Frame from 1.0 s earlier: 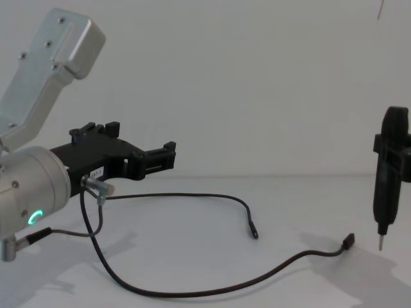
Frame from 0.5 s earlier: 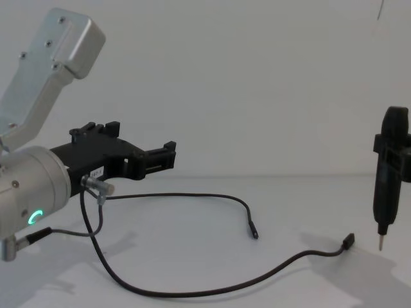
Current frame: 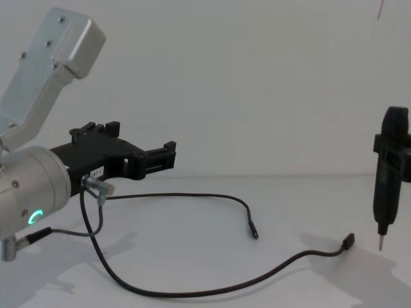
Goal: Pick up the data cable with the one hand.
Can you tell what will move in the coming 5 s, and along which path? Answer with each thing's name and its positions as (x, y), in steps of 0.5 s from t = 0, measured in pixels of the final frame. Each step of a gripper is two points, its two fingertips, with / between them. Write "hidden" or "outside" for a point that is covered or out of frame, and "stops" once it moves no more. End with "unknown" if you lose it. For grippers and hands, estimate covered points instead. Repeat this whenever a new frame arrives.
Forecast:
black test pen: (389, 173) (389, 173) (389, 173) (389, 173) (389, 173) (389, 173) (389, 173) (389, 173) (389, 173) (389, 173) (388, 154)
left gripper: (171, 155)/(114, 133) (176, 154)/(119, 131) (200, 154)/(147, 131) (242, 167)/(192, 146) (293, 196)/(247, 177) (322, 227)/(283, 206) (328, 247)/(296, 224) (330, 260)/(304, 238) (320, 258)/(307, 244) (309, 254)/(308, 247) (300, 242)/(304, 237)
right gripper: (393, 158)/(379, 144) (393, 158)/(379, 144) (393, 158)/(379, 144) (393, 158)/(379, 144) (393, 158)/(379, 144) (393, 158)/(379, 144) (393, 158)/(379, 144) (393, 158)/(379, 144) (393, 158)/(379, 144) (393, 158)/(379, 144) (392, 136)/(378, 124)

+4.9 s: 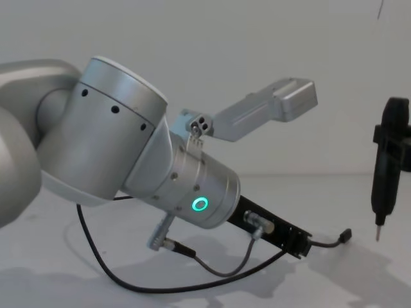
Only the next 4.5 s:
black data cable: (196, 243) (187, 228) (176, 220) (173, 219) (170, 218) stops
black test pen: (389, 164) (385, 115) (380, 76) (370, 74) (358, 85) (352, 94) (353, 95) (354, 97) (352, 95) (351, 93)
left gripper: (304, 248)/(307, 243) (284, 219)/(293, 214) (252, 199)/(264, 194) (241, 196)/(255, 192) (235, 195)/(249, 190) stops
right gripper: (392, 147)/(378, 134) (392, 92)/(378, 83) (389, 49)/(377, 43) (378, 47)/(367, 42) (365, 59)/(355, 54) (359, 69)/(349, 64) (359, 70)/(349, 65) (360, 72)/(349, 66) (359, 69)/(349, 64) (358, 67)/(348, 62)

